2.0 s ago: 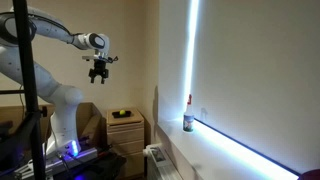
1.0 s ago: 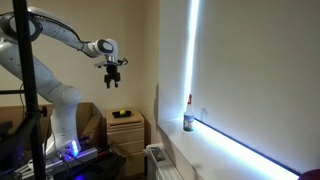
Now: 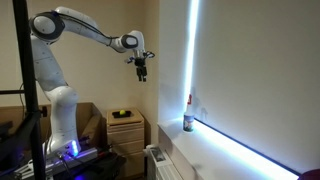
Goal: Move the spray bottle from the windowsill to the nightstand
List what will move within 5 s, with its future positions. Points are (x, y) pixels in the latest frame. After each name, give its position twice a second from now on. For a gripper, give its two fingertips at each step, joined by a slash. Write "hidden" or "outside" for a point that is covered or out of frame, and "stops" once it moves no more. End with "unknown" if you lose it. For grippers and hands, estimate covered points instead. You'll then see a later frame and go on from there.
gripper: (146, 82)/(141, 81) (169, 80)/(167, 79) (176, 78)/(175, 77) (180, 86)/(182, 84) (183, 89)/(189, 87) (183, 96)/(190, 92) (186, 100)/(195, 96) (186, 98)/(195, 95) (187, 94)/(199, 92) (184, 98)/(195, 96) (185, 98)/(195, 96)

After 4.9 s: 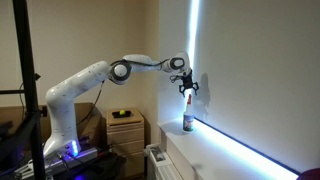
spray bottle with red nozzle: (189, 116) (189, 116) (189, 116) (189, 116) (184, 109) (172, 91) (166, 83) (159, 84) (151, 82) (142, 79) (126, 80)
gripper: (185, 98)/(196, 96) (184, 99)/(194, 97) (187, 101)/(192, 99) (189, 101)/(191, 101) (185, 93)/(188, 93) (174, 72)/(177, 72) (167, 64)/(169, 64) (164, 67)/(166, 68) (148, 65)/(149, 65) (141, 63)/(142, 64) (132, 66)/(132, 67)

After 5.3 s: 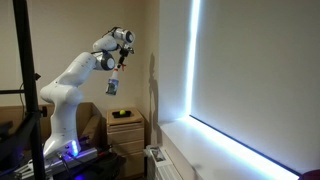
spray bottle with red nozzle: (114, 82) (116, 85) (124, 93) (128, 99) (132, 103) (135, 105) (135, 106) stops
gripper: (119, 68)/(119, 68) (119, 70)/(119, 70) (126, 83)/(126, 83) (128, 86)/(128, 86) (133, 92)/(133, 91) (136, 95)/(136, 94) (137, 95)/(137, 95) (136, 96)/(137, 96) (134, 96)/(135, 96) (129, 91)/(132, 91) (126, 74)/(129, 73)

